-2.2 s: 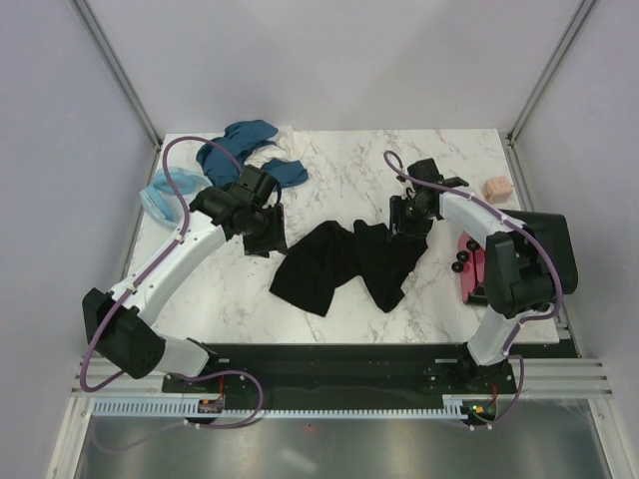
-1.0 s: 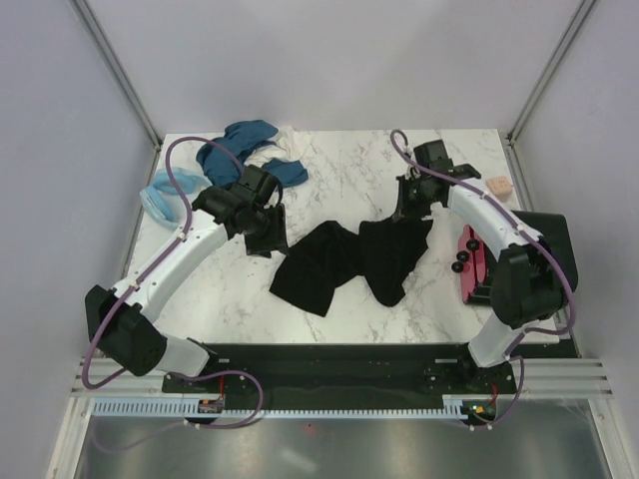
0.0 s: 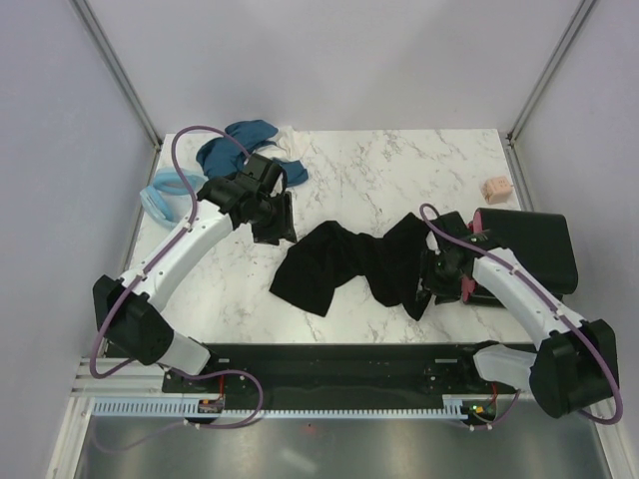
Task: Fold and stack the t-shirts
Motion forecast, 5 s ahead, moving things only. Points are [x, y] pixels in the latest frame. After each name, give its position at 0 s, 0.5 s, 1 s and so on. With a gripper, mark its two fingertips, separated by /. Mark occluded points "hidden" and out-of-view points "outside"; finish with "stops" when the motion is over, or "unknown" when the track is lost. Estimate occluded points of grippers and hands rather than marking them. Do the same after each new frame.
robot's right gripper: [416, 299]/[433, 303] [422, 279]/[437, 284] [431, 273]/[445, 280] [428, 272]/[441, 280] [425, 271]/[437, 277] [412, 274]/[424, 279] [410, 278]/[424, 283] [416, 281]/[432, 286] [428, 268]/[447, 274] [440, 273]/[459, 280] [411, 272]/[430, 278]

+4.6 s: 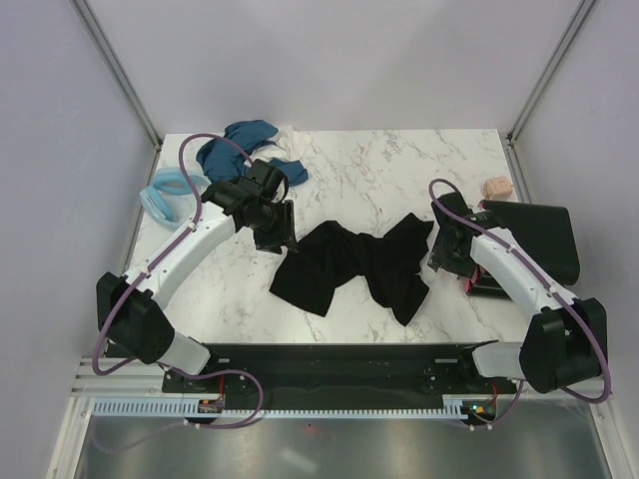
black t-shirt: [354, 264] [354, 264] [354, 264] [354, 264] [354, 264] [353, 263] [352, 260] [352, 259] [353, 259] [353, 258] [361, 240]
robot's left gripper: [282, 251]/[297, 249] [283, 252]/[298, 250] [284, 255]/[298, 253] [284, 255]/[298, 254] [284, 255]/[298, 254] [285, 256]/[299, 254] [285, 256]/[299, 254] [285, 256]/[299, 254] [286, 257]/[300, 255] [287, 254]/[302, 252] [257, 231]/[274, 225]
robot's right gripper: [437, 271]/[456, 277] [411, 284]/[429, 289] [411, 295]/[429, 299] [409, 296]/[427, 300] [405, 289]/[423, 293] [405, 283]/[422, 286] [402, 268]/[420, 270] [402, 262]/[420, 265] [411, 257]/[411, 257] [412, 211]/[412, 211] [413, 143]/[413, 143]

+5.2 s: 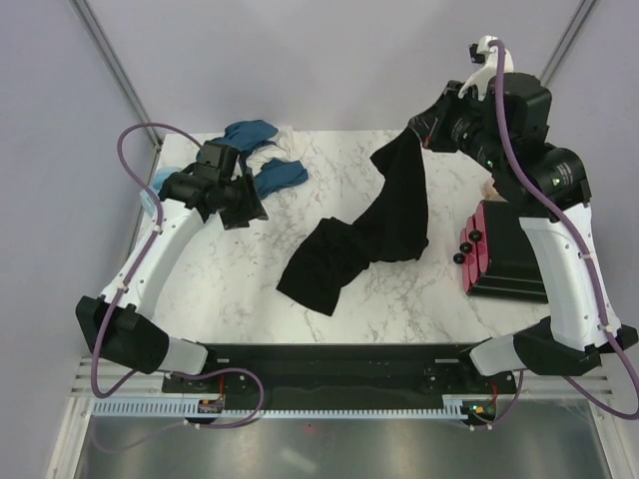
black t-shirt: [367, 230] [366, 230] [374, 242] [373, 246] [371, 249] [369, 252] [364, 249] [347, 224] [345, 209] [345, 208] [356, 239]
robot's left gripper: [249, 223]/[267, 216] [260, 229]/[276, 223] [283, 234]/[298, 228] [289, 269]/[304, 264] [283, 274]/[297, 271] [289, 274]/[289, 274] [286, 258]/[286, 258] [257, 167]/[257, 167] [222, 149]/[222, 149] [161, 162]/[161, 162] [229, 284]/[229, 284]
robot's right gripper: [411, 121]/[411, 121] [403, 113]/[403, 113] [435, 146]/[435, 146] [437, 159]/[437, 159] [431, 162]/[431, 162] [426, 166]/[426, 166] [418, 171]/[418, 171] [427, 156]/[427, 156] [465, 107]/[465, 107] [520, 79]/[520, 79] [468, 120]/[468, 120]

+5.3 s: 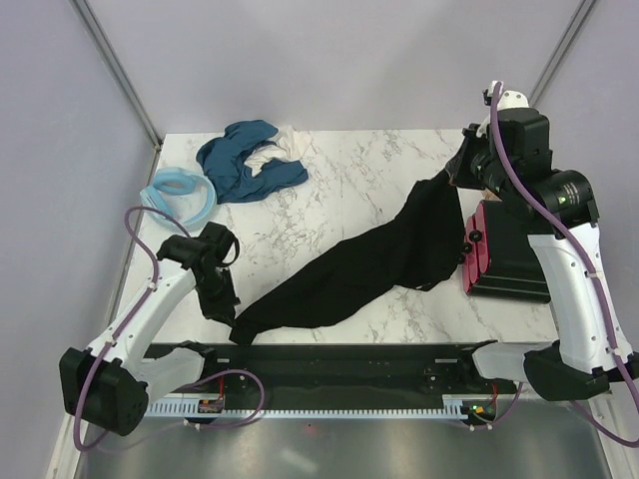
black t-shirt: [364, 260] [361, 239] [358, 210] [358, 223] [351, 246] [342, 205] [348, 211] [354, 217] [353, 191] [347, 219] [339, 230]
robot's left gripper: [233, 322]/[233, 322] [253, 257]/[253, 257] [235, 133]/[235, 133] [239, 223]/[239, 223] [253, 187]/[253, 187] [258, 142]/[258, 142] [251, 204]/[251, 204] [256, 157]/[256, 157] [261, 137]/[261, 137] [251, 265]/[251, 265] [240, 290]/[240, 290]
robot's right gripper: [449, 164]/[449, 164] [447, 168]/[447, 168] [475, 91]/[475, 91] [479, 136]/[479, 136] [435, 150]/[435, 150] [412, 100]/[412, 100] [423, 139]/[423, 139] [429, 116]/[429, 116] [422, 81]/[422, 81] [429, 196]/[429, 196] [440, 217]/[440, 217]

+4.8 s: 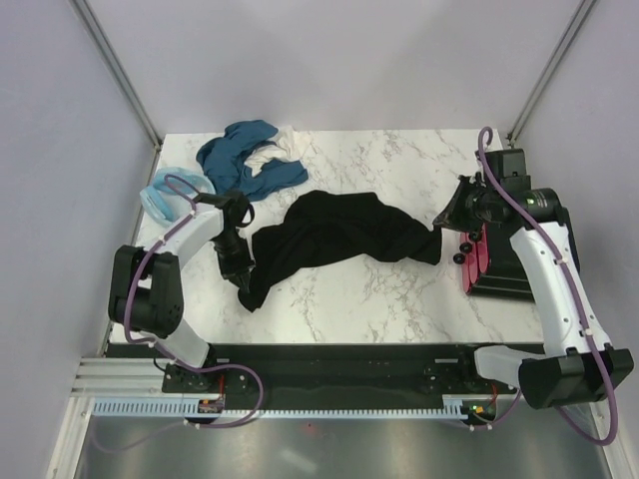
black t-shirt: [334, 237] [349, 217] [378, 224] [348, 256] [347, 256] [347, 256] [347, 255] [347, 255] [341, 238] [323, 193] [352, 194]
robot's left gripper: [247, 290]/[247, 290] [224, 223]/[224, 223] [207, 255]/[220, 250] [228, 244]/[241, 239] [237, 255]/[253, 250] [221, 255]/[236, 248] [222, 259]/[237, 254] [232, 258]/[232, 258] [224, 206]/[224, 206] [167, 130]/[167, 130] [135, 136]/[135, 136]
robot's right gripper: [435, 222]/[435, 222] [475, 159]/[475, 159] [513, 145]/[513, 145] [474, 244]/[474, 244] [467, 233]/[467, 233] [464, 228]/[464, 228] [464, 221]/[464, 221] [463, 217]/[463, 217] [462, 183]/[462, 183] [502, 89]/[502, 89] [547, 82]/[547, 82]

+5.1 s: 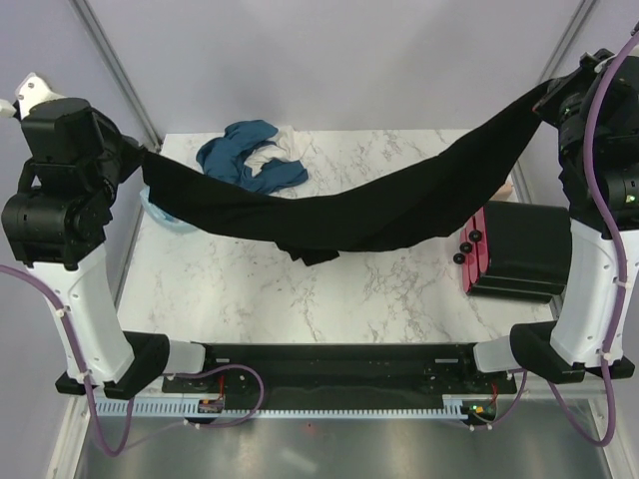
black t-shirt: [361, 197] [401, 203] [416, 207] [425, 209] [434, 211] [428, 227] [425, 228] stops
robot's left gripper: [132, 139]/[132, 139] [166, 222]/[166, 222] [189, 290]/[189, 290] [218, 264]/[218, 264] [258, 280]/[262, 277] [256, 246]/[267, 237] [286, 279]/[298, 273] [290, 283]/[302, 278] [288, 293]/[300, 288] [292, 295]/[303, 291] [298, 291]/[308, 287]
robot's right gripper: [558, 80]/[558, 80] [566, 67]/[566, 67] [550, 72]/[550, 72] [552, 72]/[552, 72] [564, 65]/[564, 65] [542, 84]/[542, 84] [525, 84]/[525, 84] [522, 84]/[522, 84] stops

